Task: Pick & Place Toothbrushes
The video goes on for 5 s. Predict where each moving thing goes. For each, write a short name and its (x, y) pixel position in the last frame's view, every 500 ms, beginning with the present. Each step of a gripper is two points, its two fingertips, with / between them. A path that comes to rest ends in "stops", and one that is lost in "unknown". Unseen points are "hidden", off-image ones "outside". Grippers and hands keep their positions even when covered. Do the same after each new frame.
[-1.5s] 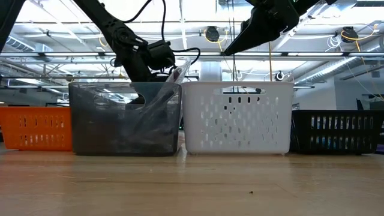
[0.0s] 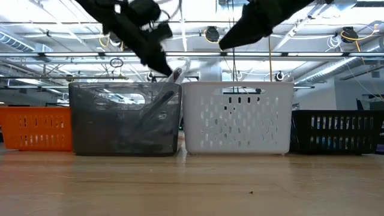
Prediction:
green wrapped toothbrush: hidden hidden hidden (195, 16) (212, 32) (226, 44) (231, 51) (228, 65) (228, 89) hidden hidden
robot's left gripper: (177, 78)/(177, 78) (187, 23)/(187, 23) (190, 17)/(190, 16) (190, 19)/(189, 16) (179, 36)/(178, 31) (165, 56)/(165, 52) stops
robot's right gripper: (219, 45)/(221, 48) (203, 21)/(208, 26) (199, 0)/(202, 7) (201, 6)/(201, 7) (209, 30)/(209, 30) (230, 44)/(230, 44) (231, 53)/(231, 53) (229, 58)/(226, 55) (219, 40)/(218, 35) (212, 54)/(214, 49) (230, 96)/(230, 94)

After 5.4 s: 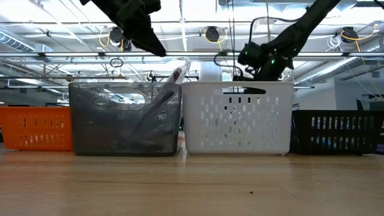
pale orange wrapped toothbrush: hidden hidden hidden hidden hidden (202, 10) (203, 6) (201, 4) (197, 9) (151, 28) (96, 51)
robot's left gripper: (165, 56)/(165, 53) (165, 56)/(165, 53) (165, 56)/(165, 53) (165, 56)/(165, 52) (177, 42)/(178, 37) (191, 5)/outside (191, 1)/outside outside outside (160, 7)/(160, 5) (113, 37)/(113, 35)
robot's right gripper: (239, 120)/(239, 118) (233, 130)/(233, 127) (237, 140)/(236, 137) (241, 135)/(241, 135) (226, 81)/(226, 81) (214, 27)/(214, 27) (211, 11)/(211, 11) (208, 13)/(208, 13) (208, 15)/(208, 15) (214, 29)/(214, 31) (214, 27)/(213, 30)

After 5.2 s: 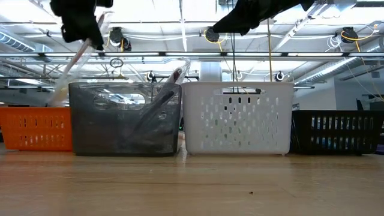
pale orange wrapped toothbrush: (78, 59) (57, 83) hidden hidden hidden hidden hidden hidden hidden hidden hidden
orange and white wrapped toothbrush: hidden hidden hidden hidden hidden hidden hidden hidden hidden (181, 62) (175, 19)
robot's left gripper: (101, 47)/(102, 45) (81, 81)/(83, 78) (85, 90)/(92, 82) (121, 74)/(126, 68) (127, 72)/(133, 68) (127, 73)/(133, 70) (127, 73)/(133, 70) (127, 73)/(133, 69) (128, 73)/(134, 69) (138, 64)/(145, 58) (161, 23)/(167, 12)
robot's right gripper: (214, 27)/(213, 30) (214, 27)/(213, 29) (215, 33)/(214, 34) (217, 89)/(218, 88) (211, 118)/(212, 117) (210, 130)/(211, 127) (208, 135)/(209, 132) (211, 138)/(211, 137) (211, 126)/(211, 125) (204, 81)/(204, 81) (194, 29)/(194, 29)

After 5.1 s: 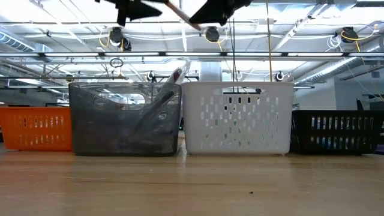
orange and white wrapped toothbrush: (174, 8) (177, 3) (177, 2) (175, 2) (157, 9) (113, 34) (75, 62) (59, 71) (52, 93) (51, 117) hidden
robot's left gripper: (163, 13)/(169, 1) outside outside outside outside (114, 23)/(114, 22) (81, 54)/(81, 54) (66, 68)/(66, 67) (58, 78)/(58, 76) (64, 86)/(65, 78) (87, 86)/(91, 82)
robot's right gripper: (191, 22)/(191, 22) (185, 7)/(185, 7) (185, 7)/(185, 7) (185, 11)/(185, 12) (188, 14)/(188, 17) (196, 27)/(196, 30) (196, 27)/(196, 30) (196, 27)/(196, 30) (196, 27)/(196, 30) (197, 28)/(196, 30) (202, 43)/(203, 43)

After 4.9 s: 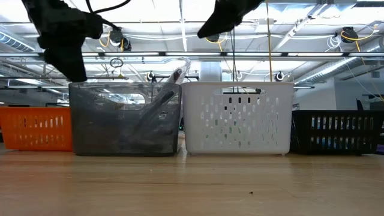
blue wrapped toothbrush: hidden hidden hidden hidden hidden hidden hidden (180, 13) (184, 1) (180, 3) (175, 12)
robot's left gripper: (82, 87)/(85, 81) (118, 71)/(122, 66) (125, 69)/(129, 65) (125, 69)/(129, 65) (125, 69)/(129, 65) (125, 69)/(129, 65) (145, 49)/(150, 41) (161, 5)/outside outside outside outside
robot's right gripper: (199, 35)/(199, 37) (211, 84)/(212, 84) (226, 124)/(227, 123) (224, 131)/(226, 130) (227, 140)/(228, 139) (223, 130)/(223, 130) (202, 79)/(202, 80) (190, 16)/(190, 16) (187, 2)/(187, 2) (189, 2)/(188, 7) (194, 7)/(192, 12)

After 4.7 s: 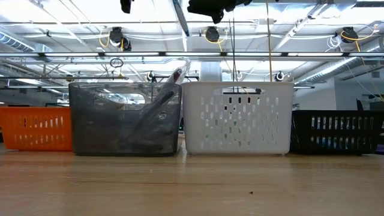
blue wrapped toothbrush: (176, 5) (175, 17) (199, 21) (206, 27) (208, 29) (205, 29) (218, 29) (230, 30) (251, 37) (277, 60) (292, 80)
robot's left gripper: outside outside (190, 10)/(191, 10) (196, 16)/(196, 16) (196, 15)/(196, 15) (195, 17)/(195, 17) (195, 17)/(195, 17) (191, 15)/(192, 12) (186, 25)/(187, 22) (185, 28)/(186, 25) (177, 44)/(179, 44)
robot's right gripper: (189, 3)/(188, 8) (195, 3)/(193, 9) outside/(192, 0) outside/(195, 1) (191, 4)/(190, 9) (191, 9)/(190, 14) (191, 11)/(190, 11) (198, 9)/(198, 9) (238, 35)/(239, 36) (257, 56)/(257, 56) (268, 72)/(269, 73)

